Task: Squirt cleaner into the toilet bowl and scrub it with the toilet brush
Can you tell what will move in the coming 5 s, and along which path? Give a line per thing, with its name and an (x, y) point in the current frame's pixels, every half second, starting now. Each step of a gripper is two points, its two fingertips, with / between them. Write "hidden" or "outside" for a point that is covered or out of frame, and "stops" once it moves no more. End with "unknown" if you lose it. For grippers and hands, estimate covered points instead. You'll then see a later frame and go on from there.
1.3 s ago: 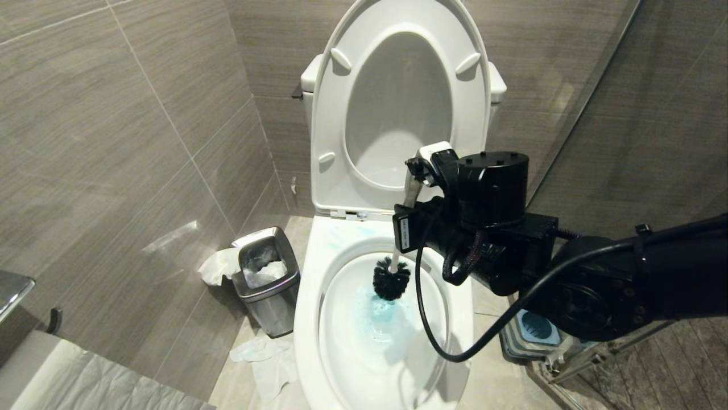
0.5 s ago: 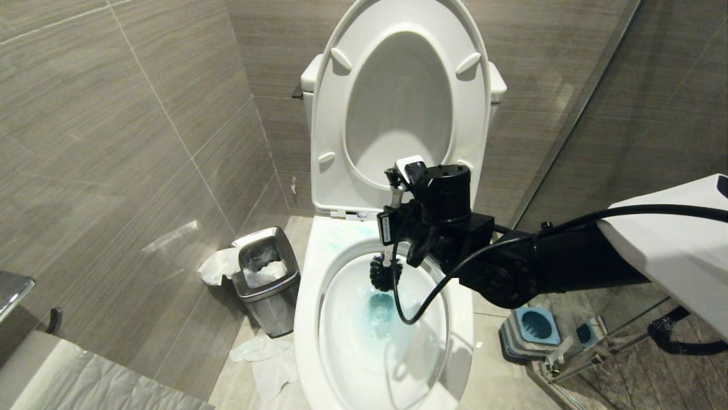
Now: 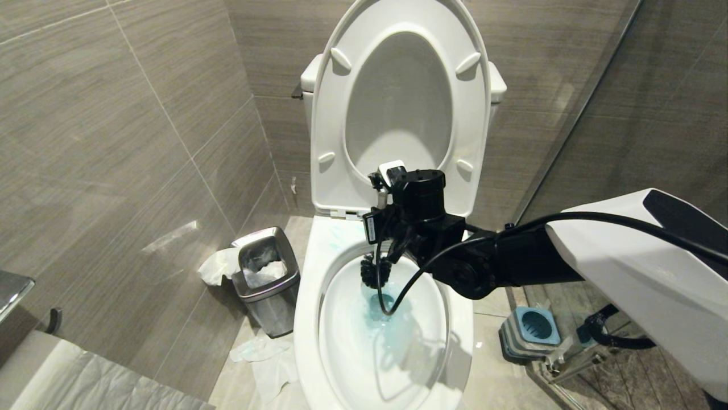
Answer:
toilet brush with white handle and black bristles: (378, 235) (375, 261) (371, 287) (370, 311) (387, 294) (405, 278) (405, 266) (380, 263) (371, 267) (386, 283) (401, 299)
robot's right gripper: (376, 208)/(382, 206) (351, 225)/(358, 222) (341, 251)/(348, 247) (362, 275)/(370, 271) (397, 270)/(405, 267) (422, 252)/(429, 249) (410, 228)/(417, 227) (380, 220)/(387, 218) (348, 240)/(355, 238) (341, 277)/(348, 273) (390, 276)/(398, 273)

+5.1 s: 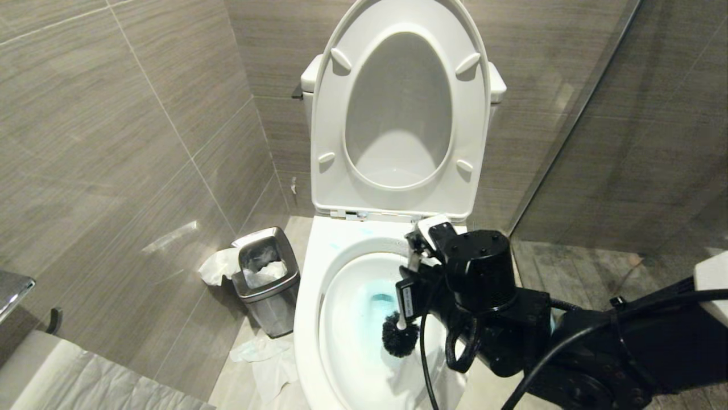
toilet brush with white handle and black bristles: (405, 303) (393, 284) (381, 266) (366, 256) (351, 291) (381, 307) (402, 273) (393, 263) (383, 272) (386, 267) (390, 260)
robot's right gripper: (405, 266)/(413, 264) (431, 241)/(438, 240) (407, 217)/(414, 216) (363, 224)/(370, 222) (344, 255)/(351, 252) (371, 275)/(378, 271) (405, 238)/(413, 236) (393, 231)/(400, 229) (381, 241)/(388, 240) (372, 249)/(379, 247) (378, 232)/(385, 230)

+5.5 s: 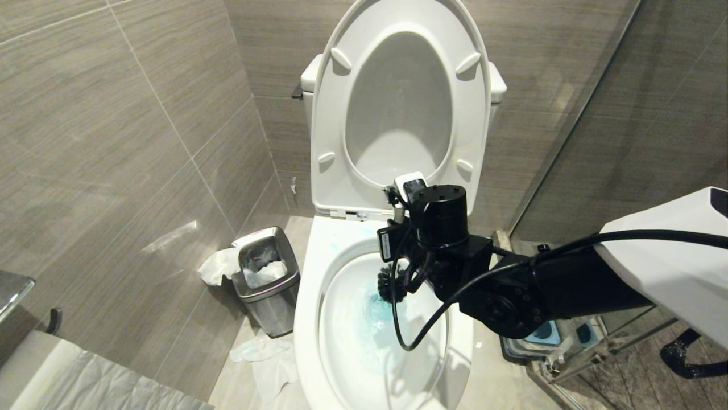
toilet brush with white handle and black bristles: (395, 252) (386, 266) (379, 280) (382, 276) (406, 261) (396, 273) (376, 276) (365, 269) (379, 258) (408, 257) (423, 283)
robot's right gripper: (393, 220)/(400, 218) (384, 232)/(391, 230) (376, 249)/(382, 247) (378, 244)/(384, 242) (404, 229)/(412, 227) (400, 235)/(408, 233) (371, 246)/(378, 244) (353, 241)/(361, 239) (376, 227)/(383, 225) (407, 223)/(414, 221) (423, 250)/(430, 247)

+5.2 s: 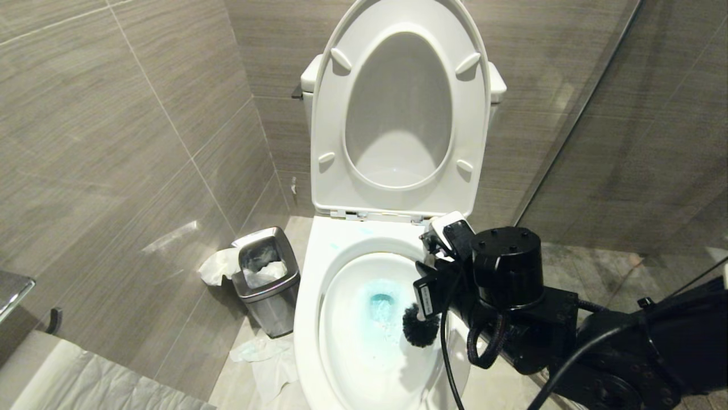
toilet brush with white handle and black bristles: (425, 296) (400, 321) (355, 317) (368, 288) (381, 260) (392, 277) (386, 298) (348, 287) (370, 259) (395, 261) (391, 258)
robot's right gripper: (421, 262)/(429, 258) (393, 284)/(401, 280) (350, 277)/(359, 273) (354, 247)/(361, 244) (379, 229)/(386, 227) (401, 242)/(408, 239) (381, 263)/(389, 259) (346, 253)/(354, 251) (368, 228)/(375, 226) (393, 228)/(401, 226) (387, 228)/(394, 225)

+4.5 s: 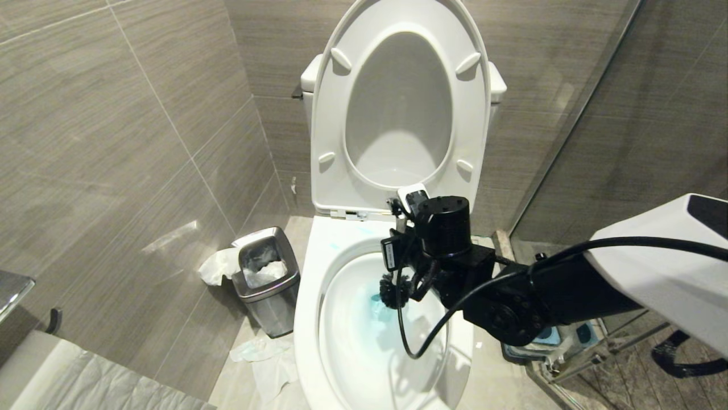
toilet brush with white handle and black bristles: (397, 261) (390, 257) (386, 262) (383, 271) (388, 266) (394, 262) (396, 261) (387, 269) (384, 268) (393, 254) (401, 245)
robot's right gripper: (394, 228)/(401, 227) (387, 227)/(394, 225) (383, 227)/(389, 225) (378, 240)/(384, 238) (382, 232)/(389, 230) (403, 220)/(410, 217) (392, 229)/(398, 227) (378, 243)/(384, 241) (380, 238)/(386, 236) (390, 225)/(397, 222) (398, 207)/(407, 203)

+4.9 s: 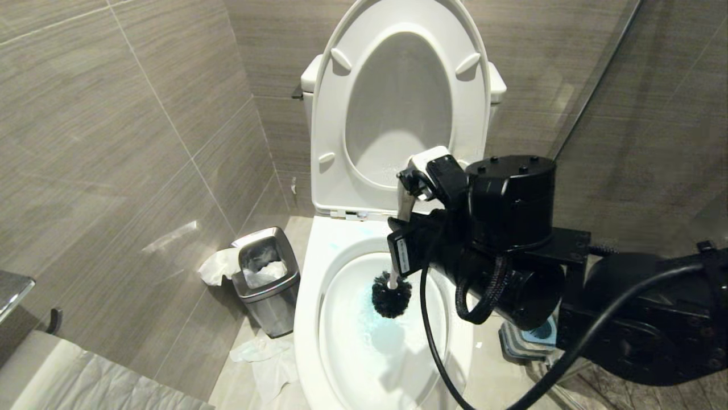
toilet brush with white handle and black bristles: (398, 253) (409, 225) (417, 207) (406, 210) (399, 212) (409, 212) (418, 213) (436, 200) (509, 175) (580, 181) (637, 219)
robot's right gripper: (395, 218)/(403, 214) (413, 179)/(422, 176) (418, 168)/(427, 166) (391, 195)/(399, 192) (398, 178)/(406, 176) (385, 211)/(393, 209) (405, 191)/(414, 188) (432, 169)/(442, 167) (505, 140)/(515, 138) (601, 142)/(611, 141) (645, 184)/(656, 183)

